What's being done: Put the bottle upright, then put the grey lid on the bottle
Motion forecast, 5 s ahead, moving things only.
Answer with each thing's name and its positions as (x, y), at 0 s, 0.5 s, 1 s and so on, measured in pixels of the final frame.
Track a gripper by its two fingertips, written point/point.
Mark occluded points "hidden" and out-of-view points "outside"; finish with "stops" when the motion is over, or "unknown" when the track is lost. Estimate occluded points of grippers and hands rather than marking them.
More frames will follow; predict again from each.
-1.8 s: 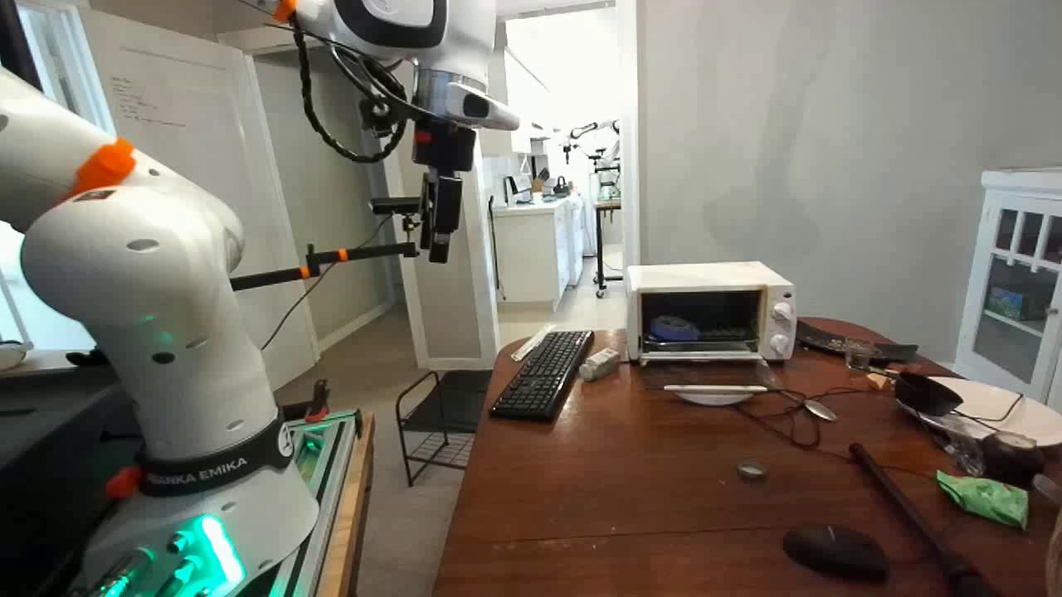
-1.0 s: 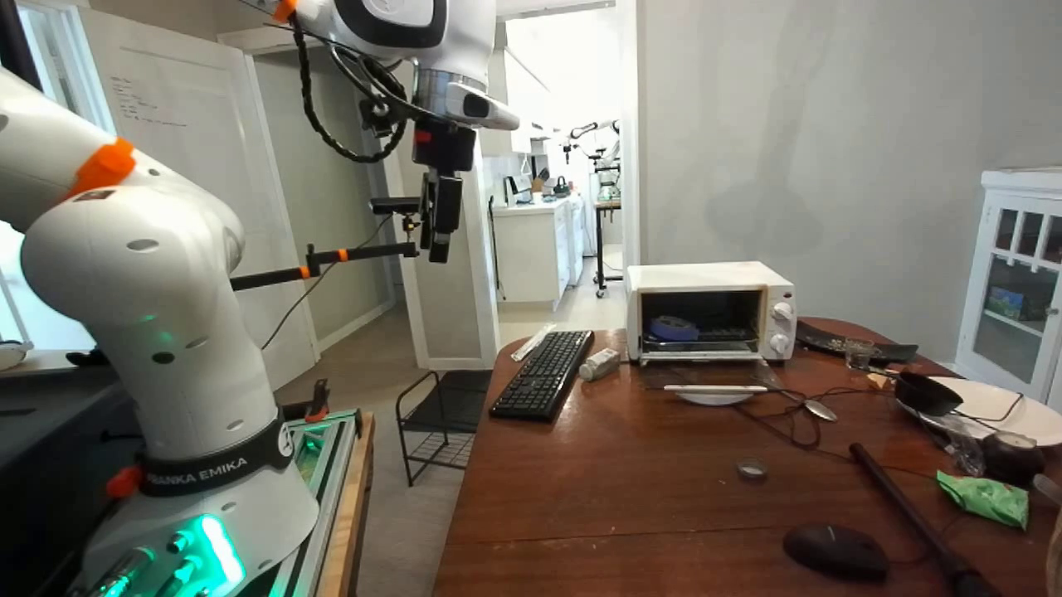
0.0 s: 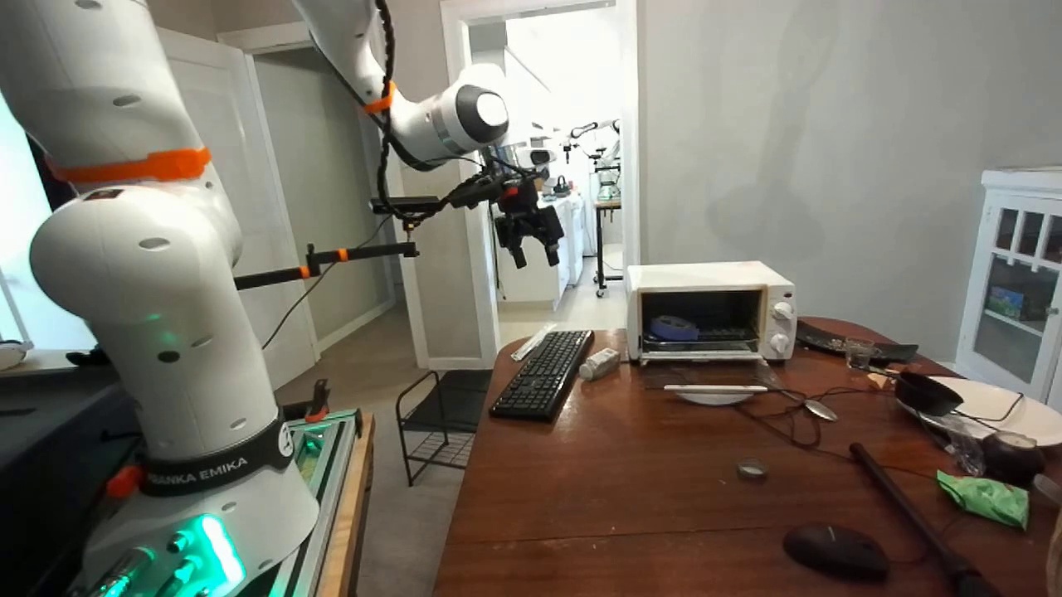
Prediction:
gripper: (555, 265)/(524, 268) (578, 291)/(553, 291) (583, 289)/(558, 289) (603, 335)/(577, 331) (609, 348)/(585, 344) (625, 349)/(604, 343) (626, 349)/(606, 342) (628, 343)/(604, 338) (616, 354)/(592, 348) stops

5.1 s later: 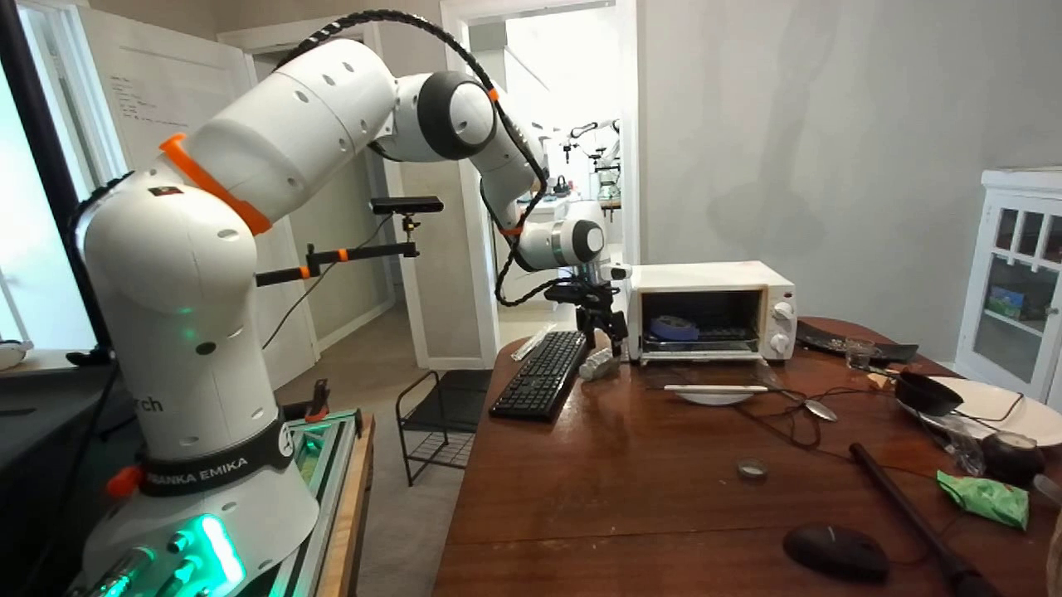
small clear bottle: (599, 363) (599, 365) (592, 373) (585, 382) (577, 391) (572, 431) (573, 445) (583, 423) (603, 412) (624, 413) (635, 415)
gripper: (617, 354)/(593, 348) (618, 366)/(594, 360) (614, 370)/(601, 366) (595, 362)/(583, 357) (585, 400)/(574, 390) (574, 464)/(569, 445) (578, 456)/(581, 434) (581, 444)/(584, 422) (597, 419)/(604, 398) (615, 430)/(629, 413) (621, 423)/(637, 408)

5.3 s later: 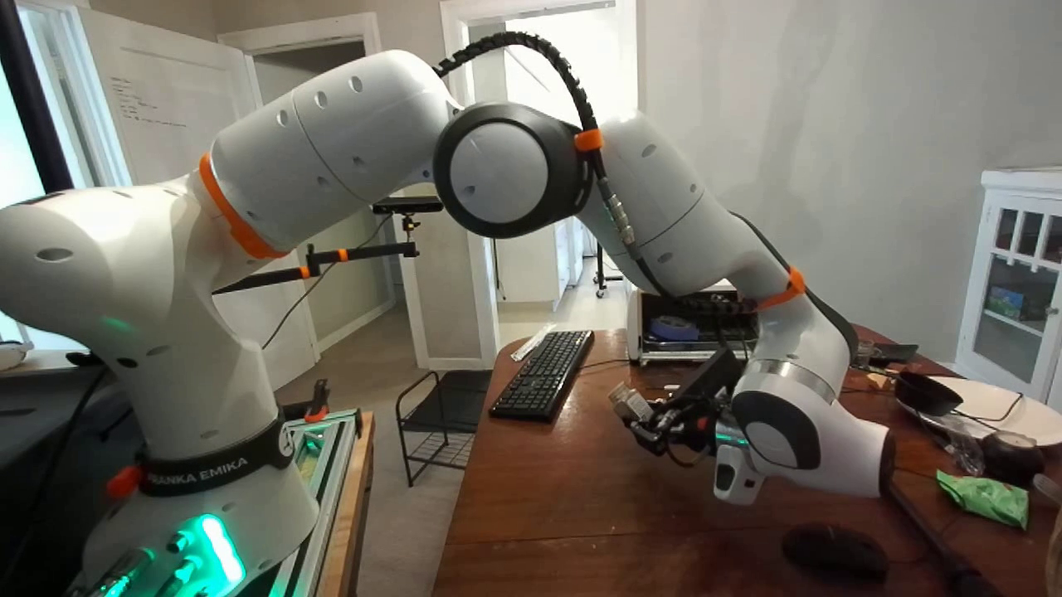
small clear bottle: (637, 415) (638, 415) (649, 419) (655, 430) (651, 443) (650, 447) (648, 451) (647, 453) (647, 453) (651, 442) (658, 418)
gripper: (623, 423)/(639, 409) (623, 424)/(639, 409) (635, 428)/(650, 412) (648, 444)/(660, 427) (642, 459)/(654, 441) (632, 461)/(654, 428) (616, 459)/(632, 426) (622, 463)/(633, 429) (617, 463)/(626, 438) (606, 449)/(613, 431) (620, 414)/(629, 392)

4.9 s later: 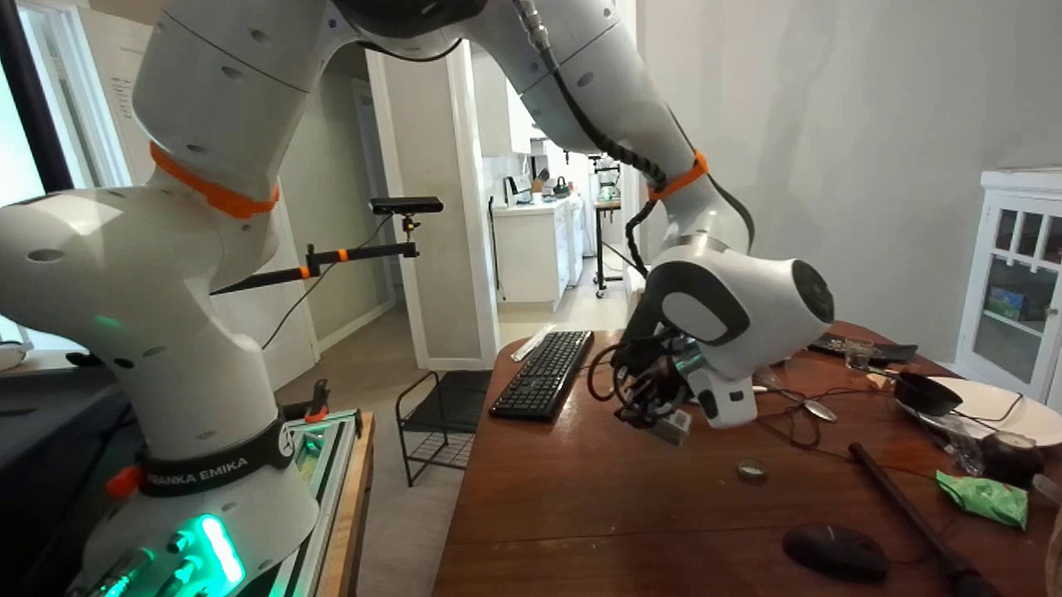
small clear bottle: (659, 421) (653, 399) (617, 388) (608, 389) (598, 396) (583, 403) (591, 431) (591, 431) (594, 434) (600, 437) (606, 442)
gripper: (618, 418)/(626, 397) (613, 388)/(626, 366) (584, 366)/(600, 348) (579, 372)/(596, 355) (568, 377)/(585, 362) (556, 386)/(574, 373) (567, 413)/(583, 400) (567, 413)/(583, 402) (567, 418)/(589, 404) (570, 420)/(587, 409) (575, 425)/(593, 412)

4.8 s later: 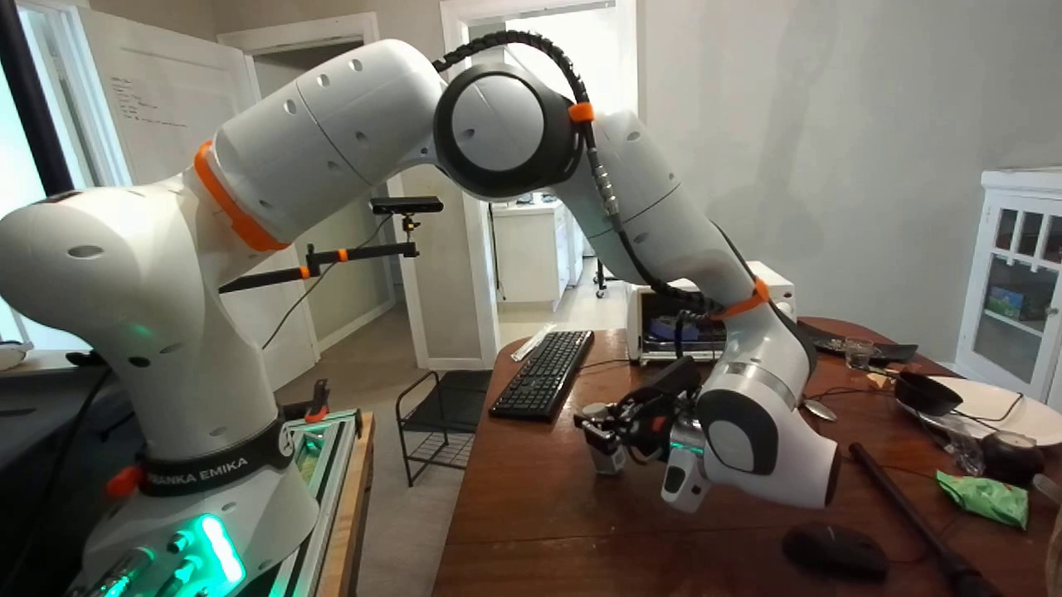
gripper: (574, 422)/(590, 411) (573, 432)/(602, 413) (585, 440)/(615, 418) (630, 454)/(653, 425) (656, 469)/(661, 437) (730, 467)/(722, 432) (760, 474)/(756, 431) (762, 478)/(753, 437) (767, 471)/(754, 434) (763, 482)/(751, 445) (763, 477)/(757, 457)

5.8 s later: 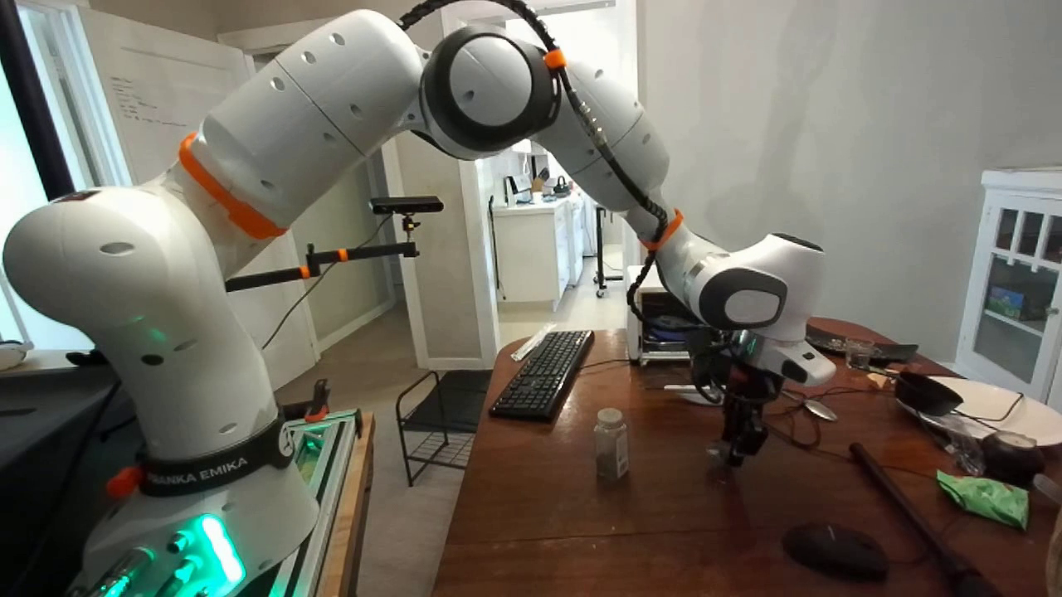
round grey lid: (720, 451) (694, 437) (667, 410) (649, 392) (646, 395) (629, 398) (613, 400) (606, 401) (607, 403) stops
gripper: (733, 465)/(726, 447) (708, 452)/(700, 435) (682, 421)/(671, 407) (664, 405)/(654, 391) (664, 409)/(654, 396) (642, 415)/(632, 402) (630, 405)/(618, 393) (621, 409)/(610, 396) (621, 412)/(610, 399) (627, 418)/(616, 405) (633, 424)/(618, 407)

